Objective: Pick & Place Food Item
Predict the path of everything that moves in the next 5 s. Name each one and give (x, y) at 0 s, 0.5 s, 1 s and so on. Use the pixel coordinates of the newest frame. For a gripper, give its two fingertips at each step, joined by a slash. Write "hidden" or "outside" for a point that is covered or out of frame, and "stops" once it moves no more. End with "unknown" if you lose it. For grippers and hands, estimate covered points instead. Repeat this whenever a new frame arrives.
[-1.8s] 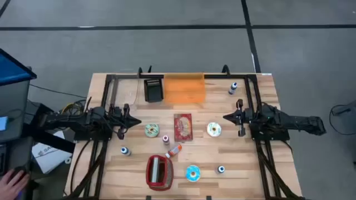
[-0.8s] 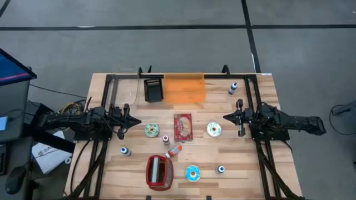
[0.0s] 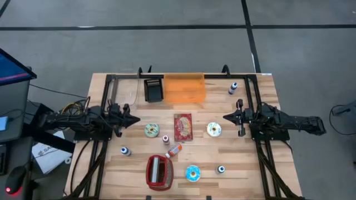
robot's left gripper: (140, 119)/(140, 119) (136, 113)/(135, 113) (129, 105)/(129, 106) (141, 102)/(141, 102) (144, 99)/(144, 99) (144, 99)/(144, 99) (142, 98)/(142, 98) (146, 98)/(146, 98) (121, 132)/(121, 132) (112, 155)/(112, 155) (118, 156)/(118, 156)
robot's right gripper: (223, 117)/(223, 117) (223, 117)/(223, 117) (224, 110)/(224, 110) (226, 107)/(226, 107) (232, 97)/(232, 97) (240, 93)/(240, 93) (248, 96)/(248, 96) (246, 89)/(246, 89) (245, 78)/(245, 78) (248, 79)/(248, 79) (260, 73)/(260, 73)

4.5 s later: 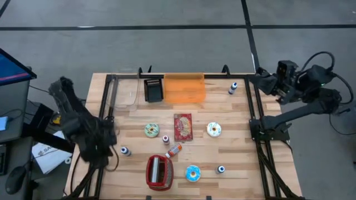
blue glue bottle: (126, 151) (126, 151) (126, 151) (126, 151) (126, 151) (126, 151) (126, 151) (126, 151) hidden (123, 94) (128, 85)
robot's left gripper: (112, 155)/(112, 155) (118, 156)/(118, 156) (121, 147)/(120, 156) (123, 145)/(123, 155) (124, 144)/(123, 155) (125, 145)/(124, 155) (124, 145)/(124, 154) (124, 146)/(125, 153) (125, 145)/(126, 149) (125, 109)/(127, 112) (123, 77)/(126, 79)
robot's right gripper: (248, 79)/(248, 79) (260, 73)/(260, 73) (261, 75)/(261, 75) (261, 76)/(261, 76) (261, 76)/(261, 76) (261, 76)/(261, 76) (262, 77)/(262, 77) (262, 77)/(262, 77) stops

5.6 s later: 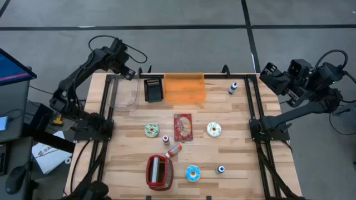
robot's left gripper: (123, 71)/(126, 73) (126, 73)/(129, 75) (126, 78)/(129, 79) (126, 80)/(129, 81) (126, 81)/(129, 82) (126, 81)/(129, 83) (125, 83)/(130, 84) (125, 80)/(130, 83) (123, 75)/(129, 78) (128, 75)/(132, 79) (135, 82)/(137, 87)
robot's right gripper: (260, 78)/(260, 78) (256, 80)/(256, 80) (252, 82)/(252, 82) (250, 82)/(250, 82) (248, 83)/(248, 83) (248, 83)/(248, 83) (248, 83)/(248, 83) (248, 83)/(248, 83) (248, 83)/(248, 83) (253, 81)/(253, 81) (241, 80)/(241, 80)

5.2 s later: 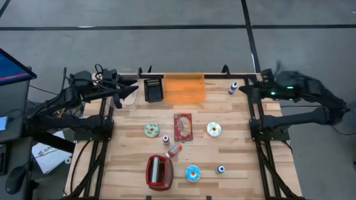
blue glue bottle: (233, 88) (233, 88) (233, 88) (233, 88) (233, 88) (233, 88) (231, 89) (228, 91) (219, 93) (201, 96) (190, 93)
robot's left gripper: (138, 81)/(139, 86) (141, 76)/(142, 82) (142, 81)/(142, 87) (142, 83)/(142, 89) (142, 82)/(142, 88) (142, 82)/(142, 88) (142, 82)/(142, 88) (145, 89)/(145, 96) (164, 90)/(164, 98) (171, 89)/(172, 100) (174, 84)/(176, 95)
robot's right gripper: (238, 89)/(239, 88) (238, 83)/(242, 83) (231, 81)/(239, 80) (230, 84)/(239, 83) (231, 86)/(239, 86) (232, 85)/(237, 85) (232, 85)/(236, 85) (228, 88)/(232, 87) (224, 89)/(227, 88) (205, 93)/(207, 92) (197, 90)/(199, 87)

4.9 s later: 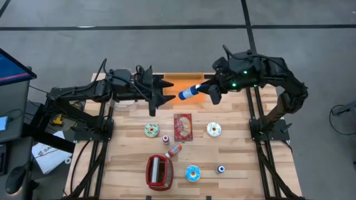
blue glue bottle: (190, 92) (187, 95) (183, 98) (179, 99) (179, 100) (181, 102) (180, 102) (180, 93) (170, 61) (165, 49) (161, 45)
robot's left gripper: (173, 85)/(175, 96) (177, 88)/(178, 100) (181, 91)/(183, 104) (181, 93)/(183, 106) (182, 95)/(183, 105) (183, 100)/(182, 108) (182, 101)/(182, 106) (180, 93)/(181, 98) (176, 63)/(176, 66) (164, 43)/(162, 43) (164, 42)/(161, 42)
robot's right gripper: (197, 90)/(199, 87) (197, 94)/(199, 92) (189, 99)/(191, 96) (184, 97)/(186, 94) (184, 98)/(186, 95) (186, 102)/(187, 99) (185, 101)/(186, 99) (184, 96)/(186, 90) (189, 87)/(192, 78) (190, 68)/(196, 58) (177, 67)/(183, 56)

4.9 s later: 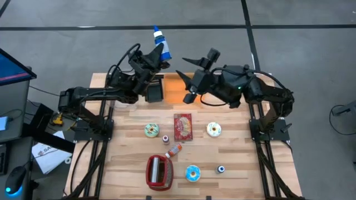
blue glue bottle: (162, 45) (155, 44) (141, 44) (143, 48) (144, 46) (165, 58) (168, 58) (171, 59) (176, 62) stops
robot's left gripper: (166, 43)/(163, 43) (160, 42)/(156, 44) (145, 41)/(142, 46) (151, 44)/(149, 51) (149, 41)/(149, 49) (170, 55)/(170, 62) (174, 57)/(174, 63) (175, 57)/(175, 63) (181, 62)/(181, 68) stops
robot's right gripper: (177, 69)/(183, 58) (169, 68)/(175, 55) (167, 60)/(168, 49) (179, 53)/(172, 49) (177, 54)/(171, 52) (176, 54)/(171, 50) (185, 47)/(182, 42) (182, 48)/(182, 48) (182, 49)/(182, 49) (175, 51)/(175, 51) (175, 51)/(175, 51)

